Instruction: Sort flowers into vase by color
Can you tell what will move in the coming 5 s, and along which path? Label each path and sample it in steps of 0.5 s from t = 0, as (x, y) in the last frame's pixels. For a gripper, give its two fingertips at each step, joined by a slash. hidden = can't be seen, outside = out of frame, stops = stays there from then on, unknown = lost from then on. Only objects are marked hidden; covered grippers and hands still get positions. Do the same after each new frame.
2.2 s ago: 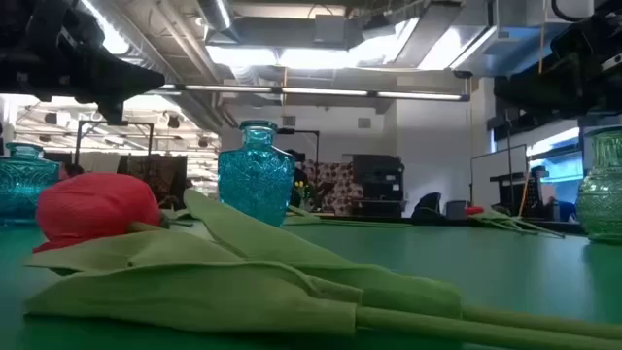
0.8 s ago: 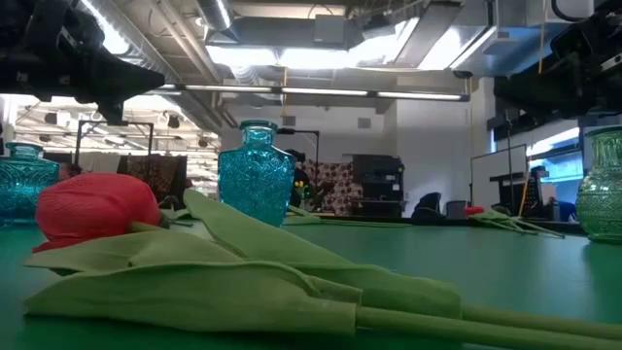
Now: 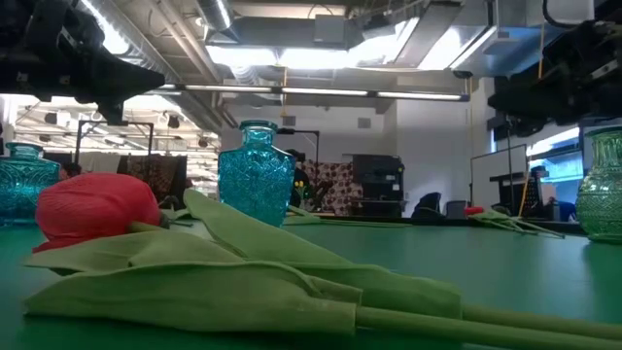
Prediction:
black tulip: (171, 217) (171, 217) (171, 217) (171, 217) (171, 217) (171, 217) (171, 217) (171, 217) (171, 217) (189, 193) (236, 90)
robot's left gripper: (163, 79)/(163, 79) (166, 83)/(166, 83) (155, 23)/(155, 23) (178, 66)/(178, 66) (200, 114)/(202, 112) (175, 178)/(194, 170) (163, 203)/(183, 199) (164, 209)/(183, 206) (170, 217)/(183, 216) (202, 202)/(203, 202) (270, 76)/(270, 76)

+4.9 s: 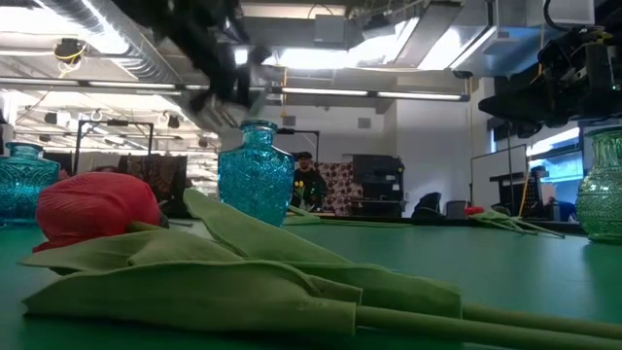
black tulip: (236, 107) (236, 24) (231, 20) (232, 23) (239, 29) (256, 30) (253, 33) (221, 36) (211, 36) (226, 34) (239, 35)
robot's left gripper: (259, 106)/(260, 106) outside outside outside outside outside (280, 24)/(280, 12) (233, 25)/(232, 10) (216, 9)/outside (243, 45)/(244, 25) (227, 43)/(226, 23)
robot's right gripper: (479, 103)/(478, 104) (478, 99)/(477, 100) (477, 65)/(476, 68) (467, 34)/(466, 35) outside (418, 6)/(418, 6) outside/(419, 11) (419, 0)/(421, 26) (422, 9)/(424, 36) (423, 8)/(424, 36) (427, 21)/(428, 47)

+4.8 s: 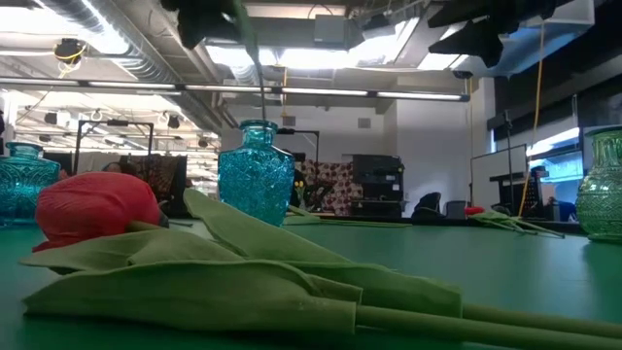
black tulip: (245, 35) (231, 35) (216, 38) (206, 41) stops
robot's left gripper: (241, 38)/(241, 16) (206, 63)/(205, 47) (197, 39)/(194, 18) (195, 35)/(192, 13) (204, 50)/(204, 35) (204, 51)/(206, 37) (204, 50)/(207, 38) (203, 53)/(208, 34) outside outside outside
robot's right gripper: (426, 20)/(428, 46) (429, 28)/(431, 53) (430, 32)/(432, 55) (429, 34)/(432, 57) (430, 38)/(434, 60) (430, 38)/(434, 60) (433, 42)/(436, 63) (433, 43)/(437, 65) (434, 43)/(437, 66) (393, 16)/(387, 52) outside/(360, 26)

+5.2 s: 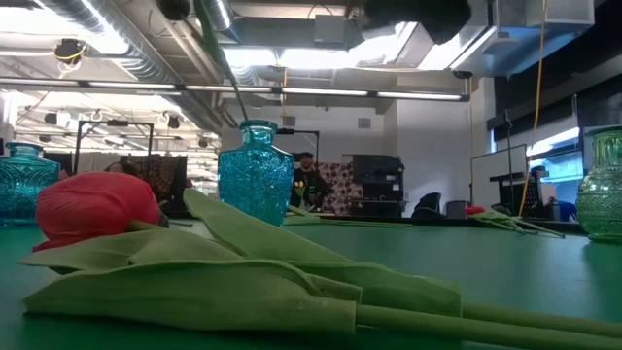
red tulip: (253, 252) (253, 252) (257, 253) (291, 252) (295, 253) (298, 223) (372, 105) (388, 245) stops
black tulip: (248, 295) (248, 295) (253, 295) (298, 283) (305, 281) (254, 290) (92, 321) (92, 321) (92, 321) (221, 258) (349, 194)
robot's right gripper: outside outside (274, 223)/(274, 218) (476, 167)/(456, 176) (450, 149)/(413, 164) (434, 246)/(430, 245) (439, 107)/(439, 108) (469, 189)/(455, 194) outside/(446, 142) outside (488, 163)/(486, 163)

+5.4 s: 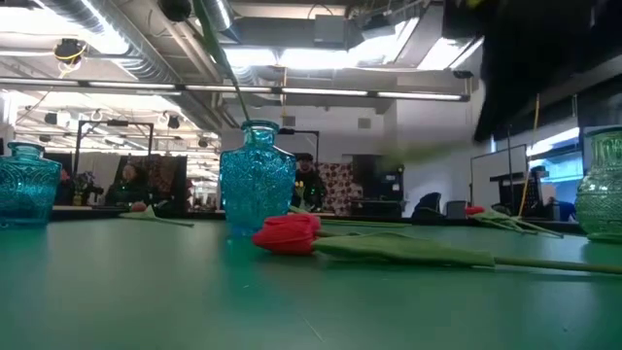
black tulip: (452, 144) (466, 229) (466, 231) (413, 124) (360, 17) (320, 22) (281, 26) (268, 35) (273, 49) stops
robot's right gripper: (481, 138)/(480, 138) (527, 216)/(531, 219) (449, 223)/(457, 230) (447, 232)/(447, 233) outside outside outside (262, 11)/(276, 40) (312, 16)/(328, 46) outside/(388, 5) outside

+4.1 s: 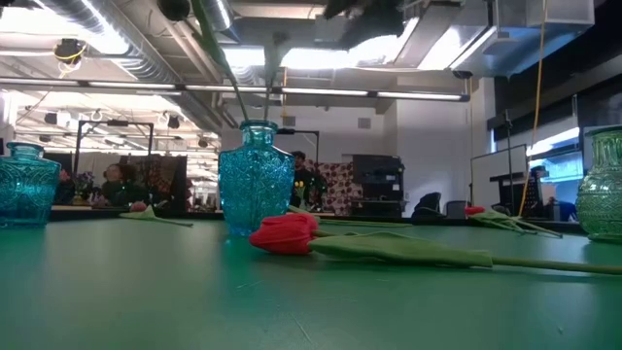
robot's right gripper: (326, 9)/(342, 40) outside outside outside outside outside outside outside outside outside outside

